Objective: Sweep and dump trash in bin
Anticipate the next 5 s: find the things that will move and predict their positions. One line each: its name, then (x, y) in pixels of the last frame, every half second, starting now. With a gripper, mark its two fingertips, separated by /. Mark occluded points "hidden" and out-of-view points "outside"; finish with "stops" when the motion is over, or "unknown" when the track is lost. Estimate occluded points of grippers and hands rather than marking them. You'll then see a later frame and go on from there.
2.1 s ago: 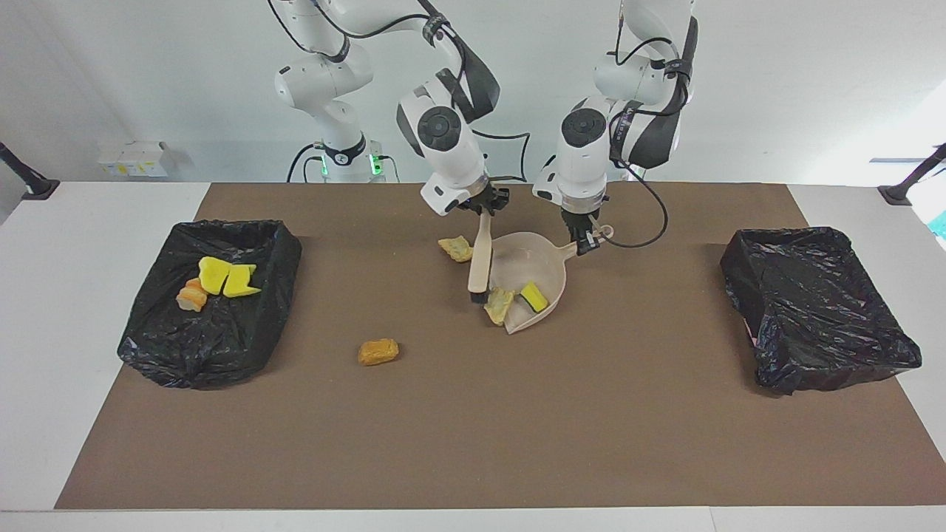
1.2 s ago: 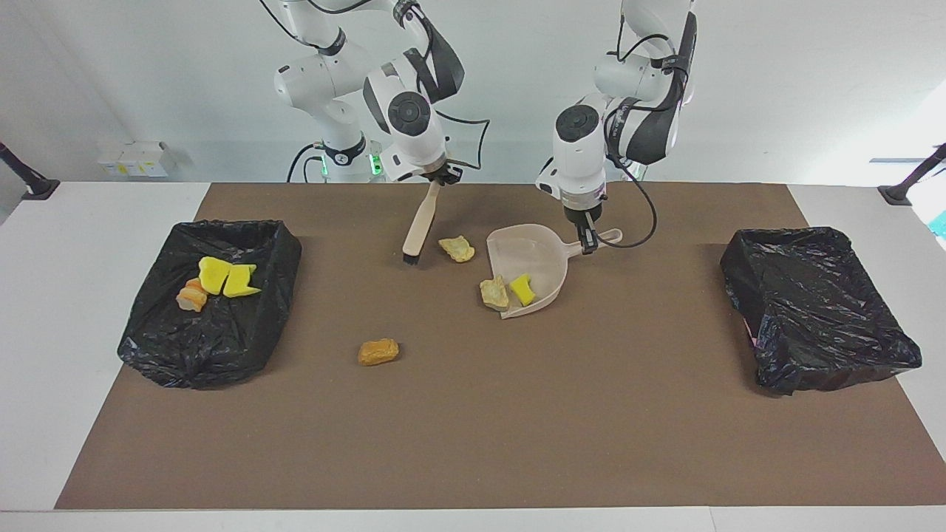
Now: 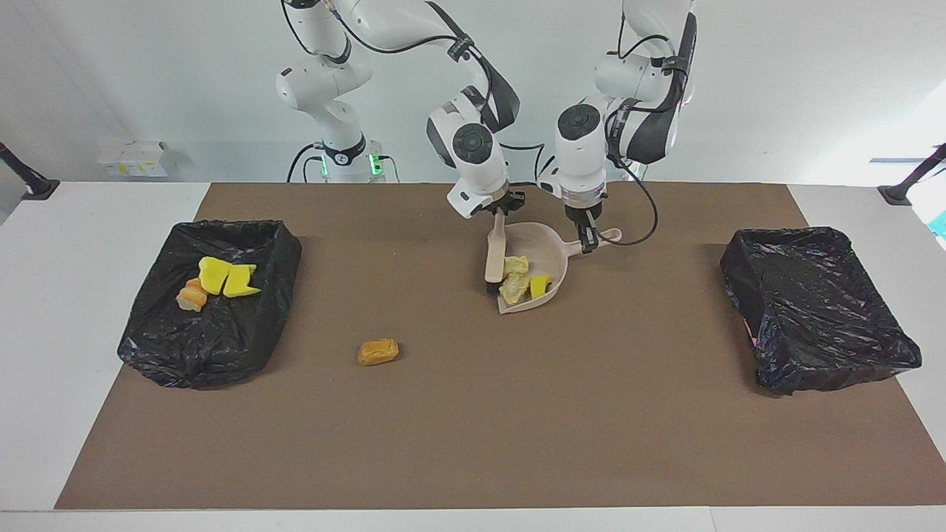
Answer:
beige hand brush: (495, 250) (495, 244) (433, 265) (375, 291) (346, 326) (385, 333) (452, 305) (476, 285) (479, 268) (469, 247) (490, 233)
beige dustpan: (532, 263) (532, 264) (531, 272) (531, 276) (531, 276) (531, 276) (531, 277) (532, 277) (536, 276) (574, 277) (644, 273)
small flaky pastry: (516, 266) (519, 263) (516, 269) (517, 274) (517, 275) (517, 275) (519, 273) (528, 267) (536, 261) (574, 262) (644, 256)
ridged croissant piece: (513, 287) (520, 287) (527, 296) (531, 299) (532, 300) (532, 300) (532, 300) (534, 301) (533, 299) (567, 302) (641, 299)
yellow sponge piece: (538, 285) (542, 285) (548, 290) (552, 294) (553, 294) (553, 294) (553, 294) (554, 295) (554, 296) (590, 300) (663, 296)
orange-brown nugget: (378, 352) (378, 352) (378, 352) (378, 352) (382, 350) (411, 337) (476, 306) (504, 288) (520, 275) (555, 275) (624, 269)
robot's left gripper: (583, 243)/(586, 252) (581, 243)/(586, 252) (579, 243)/(585, 252) (578, 243)/(585, 252) (577, 243)/(584, 252) (577, 243)/(584, 252) (577, 243)/(585, 252) (578, 243)/(585, 252) (585, 248)/(590, 257) (621, 256)/(626, 266) (705, 248)/(711, 259)
robot's right gripper: (496, 212)/(506, 212) (463, 204)/(473, 203) (407, 231)/(418, 231) (342, 261)/(354, 262) (321, 294)/(333, 293) (369, 288)/(380, 286) (433, 263)/(443, 260) (466, 238)/(476, 234) (458, 230)/(468, 228) (448, 204)/(458, 203) (482, 191)/(492, 191)

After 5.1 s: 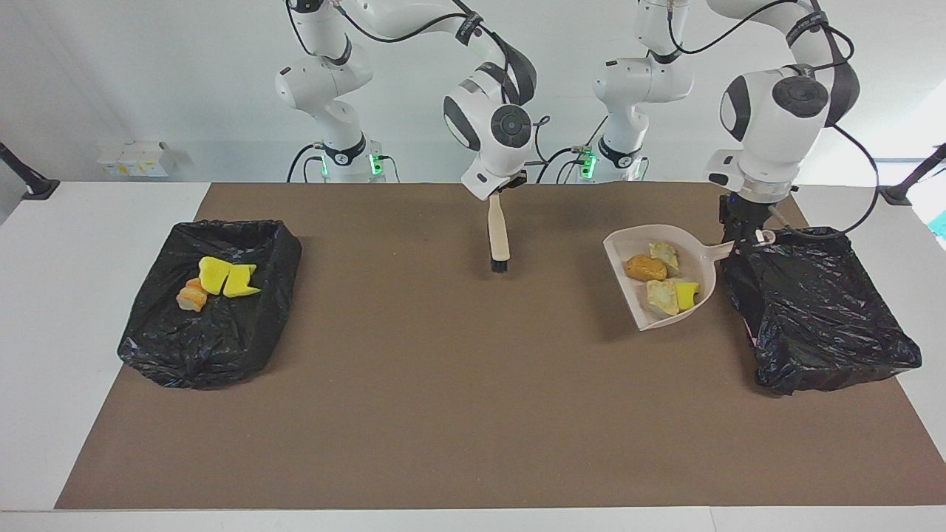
beige dustpan: (664, 272) (720, 267) (801, 259) (850, 270) (868, 269) (881, 267) (890, 265) (901, 260) (904, 257) (862, 265) (779, 289)
small flaky pastry: (664, 254) (717, 248) (794, 240) (842, 249) (850, 248) (827, 255) (799, 269) (797, 270) (797, 270) (797, 270) hidden
ridged croissant piece: (662, 297) (723, 291) (812, 282) (853, 294) (856, 298) (860, 299) (854, 302) (816, 316) stops
yellow sponge piece: (684, 294) (745, 287) (835, 275) (880, 289) (892, 291) (894, 291) (893, 291) (868, 297) (850, 305) stops
orange-brown nugget: (645, 267) (701, 262) (783, 256) (829, 266) (838, 269) (811, 276) (774, 274) (769, 275) (769, 275) (769, 275) hidden
robot's left gripper: (726, 245)/(733, 256) (808, 229)/(819, 239) (892, 217)/(905, 226) (929, 230)/(940, 242) outside outside outside outside outside outside (837, 233)/(851, 244)
robot's right gripper: (488, 189)/(498, 189) (493, 191)/(503, 190) (483, 186)/(514, 185) (436, 187)/(477, 182) (367, 199)/(414, 190) (259, 206)/(315, 199) (204, 199)/(263, 200) (207, 180)/(262, 184) (218, 174)/(270, 177) stops

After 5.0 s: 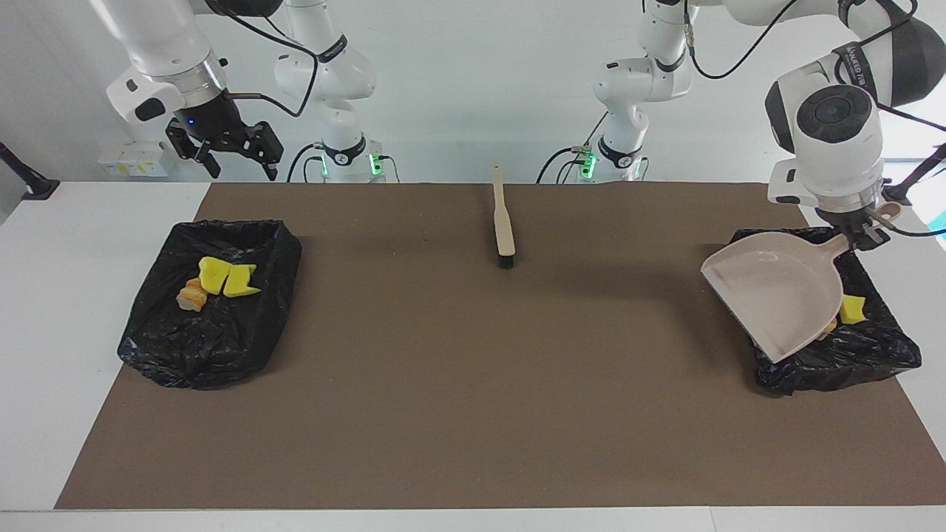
beige dustpan: (782, 288) (685, 307) (606, 336) (589, 350) (552, 369) (529, 364) (503, 366) stops
robot's left gripper: (840, 233)/(854, 244) (723, 244)/(738, 251) (620, 268)/(636, 272) (558, 296)/(573, 297) (531, 306)/(545, 305) (502, 302)/(516, 302) (493, 308)/(507, 308) (490, 307)/(512, 307) (508, 295)/(549, 294) (593, 253)/(638, 254) (660, 203)/(708, 202)

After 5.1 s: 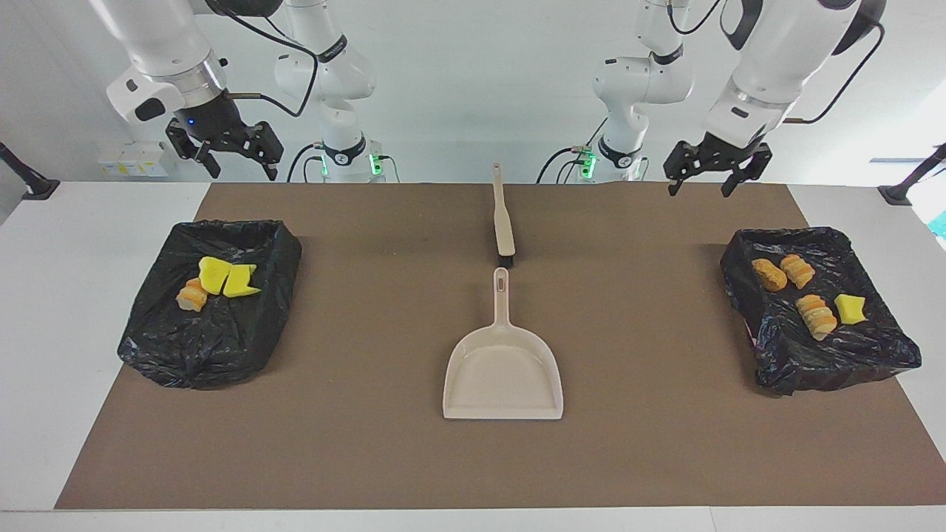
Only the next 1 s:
robot's left gripper: (679, 189)/(729, 190) (717, 160)/(769, 162) (724, 166)/(778, 167)

